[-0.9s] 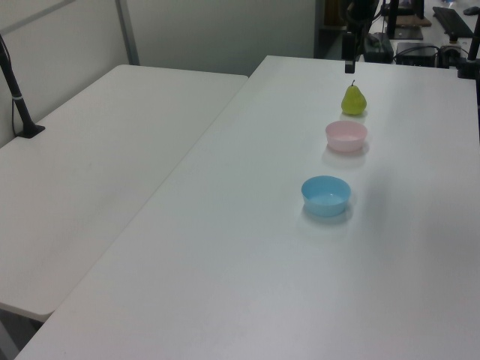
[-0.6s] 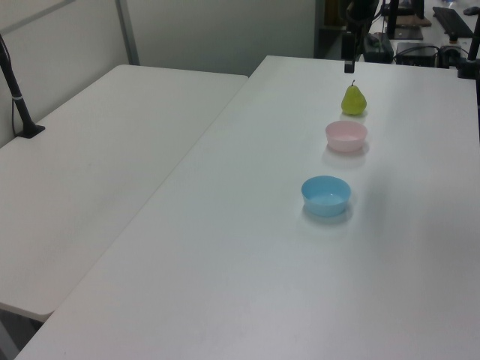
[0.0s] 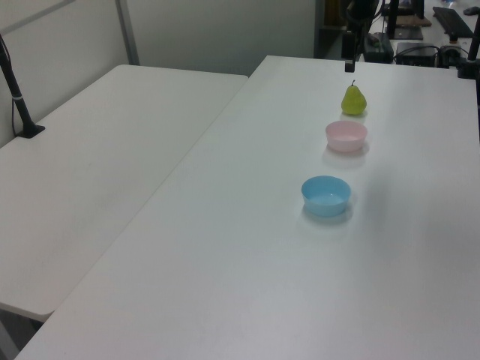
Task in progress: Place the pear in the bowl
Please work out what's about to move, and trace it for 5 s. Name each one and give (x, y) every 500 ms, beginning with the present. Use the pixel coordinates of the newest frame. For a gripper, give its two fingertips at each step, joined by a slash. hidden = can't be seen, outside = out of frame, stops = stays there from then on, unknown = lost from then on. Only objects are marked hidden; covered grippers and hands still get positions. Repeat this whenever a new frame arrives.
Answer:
green pear: (354, 101) (354, 101) (354, 101) (354, 101) (354, 101) (354, 101) (354, 101) (356, 98) (363, 92) (352, 106) (347, 120)
gripper: (358, 54)/(350, 72) (363, 45)/(353, 62) (364, 48)/(356, 64) (365, 60)/(357, 75) (366, 75)/(358, 89) (362, 87)/(354, 102) (358, 97)/(353, 107) (359, 95)/(355, 105) (368, 87)/(363, 97) (355, 101)/(350, 112) (350, 114)/(344, 125)

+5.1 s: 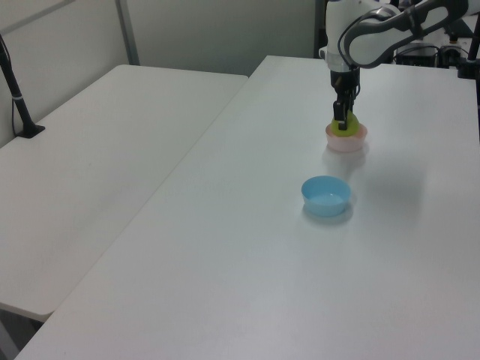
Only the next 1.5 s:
gripper: (348, 118)/(343, 129) (347, 121)/(340, 136) (349, 100)/(341, 117) (341, 76)/(332, 94)

